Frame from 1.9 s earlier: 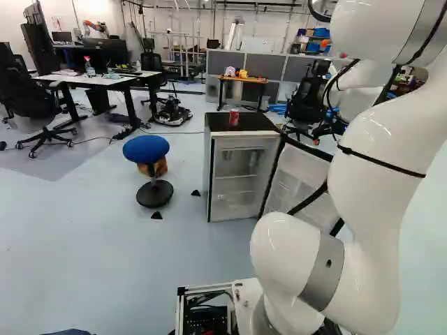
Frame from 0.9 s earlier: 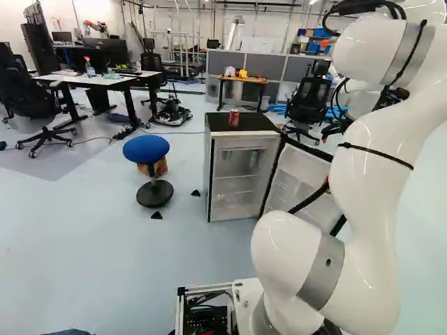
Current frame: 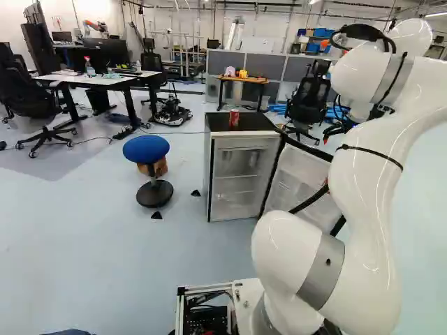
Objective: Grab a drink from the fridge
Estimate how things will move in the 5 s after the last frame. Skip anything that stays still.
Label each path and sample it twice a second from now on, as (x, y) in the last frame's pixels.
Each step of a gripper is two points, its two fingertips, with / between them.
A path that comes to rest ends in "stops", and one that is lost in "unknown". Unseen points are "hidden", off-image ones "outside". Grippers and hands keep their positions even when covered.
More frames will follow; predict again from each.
mini fridge door: (305, 193) (305, 193) (305, 193) (305, 193) (305, 193) (303, 194) (299, 195) (293, 197) (286, 198) (278, 200) (269, 200)
red soda can: (332, 185) (332, 185) (332, 185) (332, 185) (332, 185) (328, 185) (320, 186) (308, 188) (294, 187) (280, 185) (266, 181)
robot's right gripper: (325, 144)/(353, 154) (323, 149)/(350, 160) (321, 153)/(348, 164) (321, 154)/(348, 165) (320, 155)/(347, 167) (318, 157)/(346, 168) (314, 158)/(342, 170) (310, 160)/(338, 172) (304, 162)/(333, 174) (298, 164)/(327, 176) (290, 165)/(319, 176)

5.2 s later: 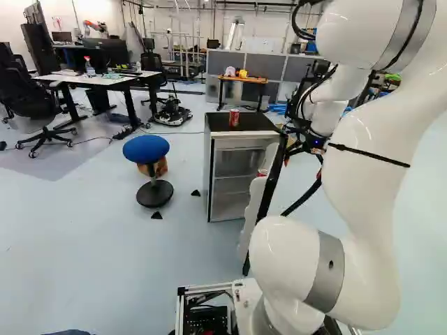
mini fridge door: (265, 200) (258, 198) (251, 197) (249, 195) (247, 193) (246, 190) (246, 188) (245, 186) stops
red soda can: (262, 179) (254, 174) hidden hidden hidden hidden hidden hidden hidden hidden hidden
robot's right gripper: (287, 166)/(316, 177) (278, 166)/(307, 176) (268, 167)/(297, 176) (259, 168)/(287, 175) (249, 166)/(277, 171) (241, 163)/(268, 167) (234, 159)/(261, 163) (228, 156)/(254, 159) (225, 155)/(250, 156) (225, 153)/(250, 155) (225, 150)/(249, 152)

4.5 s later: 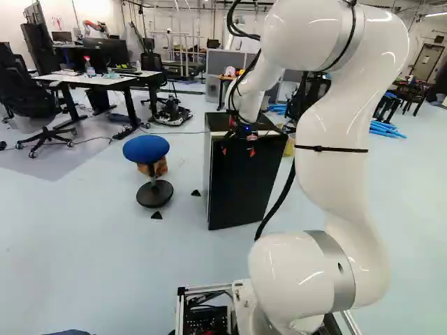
robot's right gripper: (225, 153)/(250, 155) (225, 150)/(249, 152) (226, 150)/(250, 150) (227, 149)/(251, 148) (227, 147)/(250, 146) (227, 145)/(250, 144) (227, 149)/(251, 148) (225, 146)/(250, 145) (223, 138)/(248, 137) (222, 126)/(247, 125) (222, 117)/(246, 116)

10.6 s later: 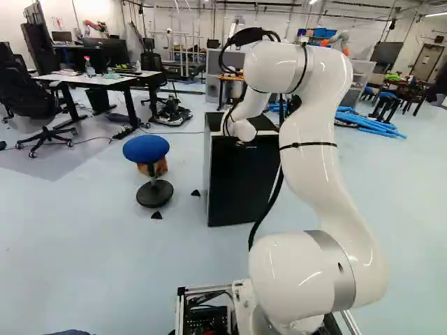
red soda can: hidden hidden hidden hidden hidden hidden hidden hidden (244, 136) (245, 143) (246, 150)
robot's right gripper: (230, 115)/(238, 115) (230, 113)/(238, 114) (231, 107)/(239, 108) (231, 106)/(239, 106) (231, 106)/(239, 107) (231, 107)/(240, 108) (232, 111)/(241, 111) (234, 119)/(244, 120) (235, 131)/(246, 131) (236, 142)/(248, 142) (237, 149)/(249, 149)

